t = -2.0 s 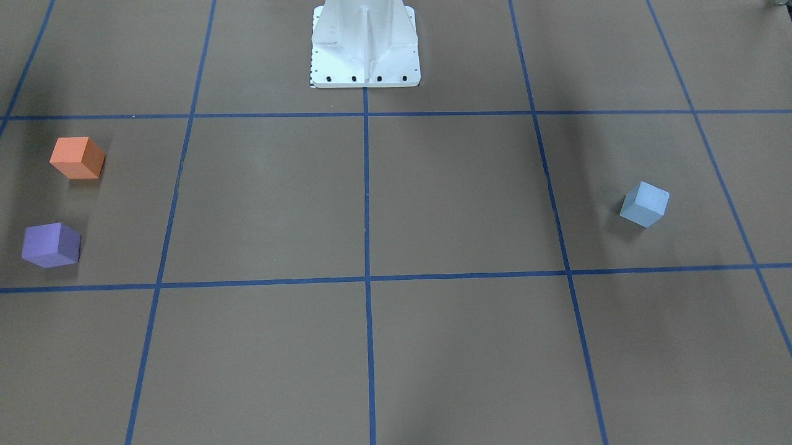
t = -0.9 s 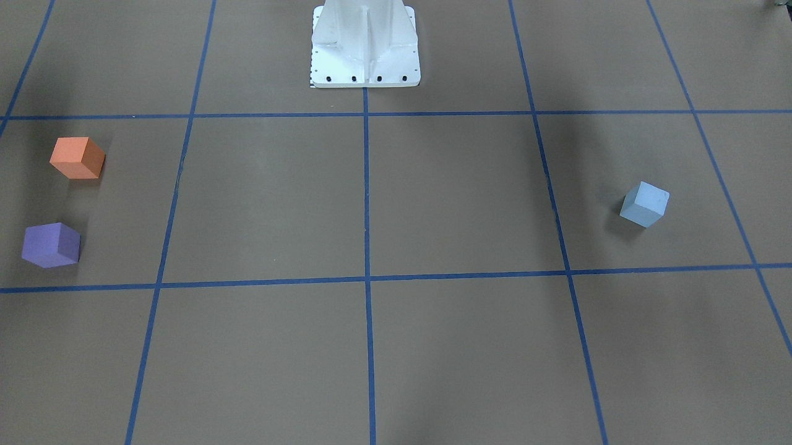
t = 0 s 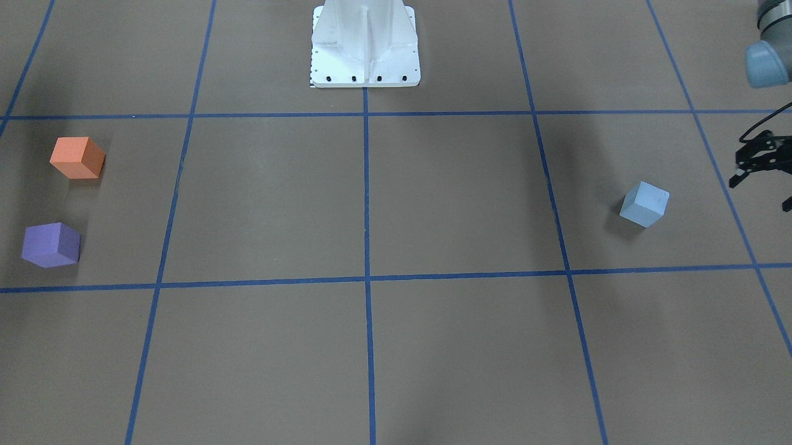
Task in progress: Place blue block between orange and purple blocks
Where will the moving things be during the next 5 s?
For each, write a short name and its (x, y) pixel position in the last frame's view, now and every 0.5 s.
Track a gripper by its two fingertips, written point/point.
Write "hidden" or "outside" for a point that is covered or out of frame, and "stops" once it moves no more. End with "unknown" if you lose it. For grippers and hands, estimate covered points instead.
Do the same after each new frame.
light blue block: (645, 204) (645, 204) (645, 204) (643, 204) (626, 203) (574, 200) (452, 193) (377, 193) (366, 195) stops
robot's left gripper: (785, 209)/(735, 187) (696, 214)/(652, 196) (670, 211)/(628, 194) (660, 211)/(622, 194) (646, 211)/(619, 199) (595, 205)/(568, 193) (456, 186)/(429, 178) (387, 192)/(360, 189) (386, 192)/(346, 190) (399, 191)/(354, 186) (511, 196)/(462, 183)
robot's right gripper: outside outside outside outside outside outside outside outside outside outside (138, 196)/(84, 201)

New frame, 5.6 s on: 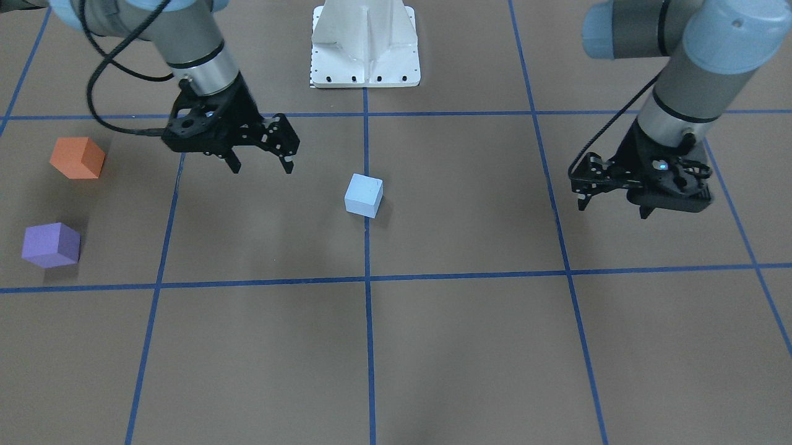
light blue block: (364, 195) (364, 195) (364, 195) (364, 195) (363, 197) (338, 199) (265, 204) (192, 209) (137, 208) (101, 202) (66, 195)
robot's left gripper: (640, 213)/(583, 204) (784, 211)/(726, 189) outside outside outside outside outside outside stops
robot's right gripper: (287, 172)/(239, 172) (345, 159)/(299, 157) (375, 176)/(332, 169) (387, 192)/(345, 185) (383, 203)/(342, 195) (377, 208)/(350, 203) (347, 221)/(317, 217) (233, 228)/(198, 226) (132, 214)/(97, 214) (74, 208)/(41, 208) (69, 199)/(38, 199)

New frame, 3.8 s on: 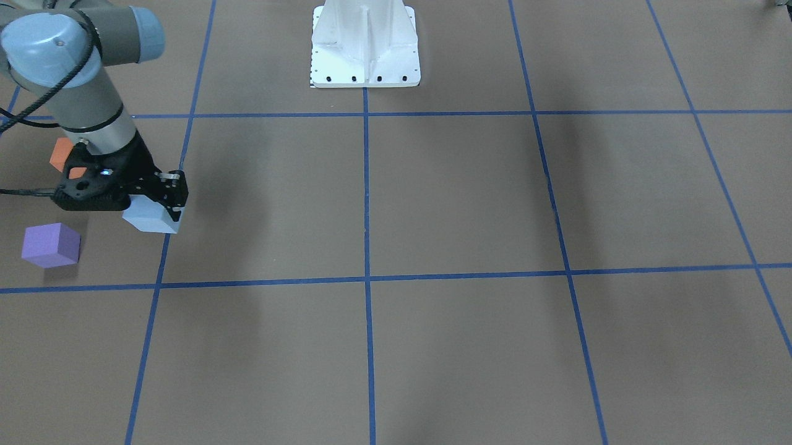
light blue block: (153, 211) (118, 205) (83, 198) (53, 194) (62, 202) (67, 203) stops
robot's right gripper: (178, 219)/(143, 219) (90, 210)/(55, 210) (68, 200)/(36, 201) (75, 203)/(44, 202) (83, 212)/(52, 212) (92, 209)/(53, 209) (86, 199)/(38, 202) outside outside outside outside

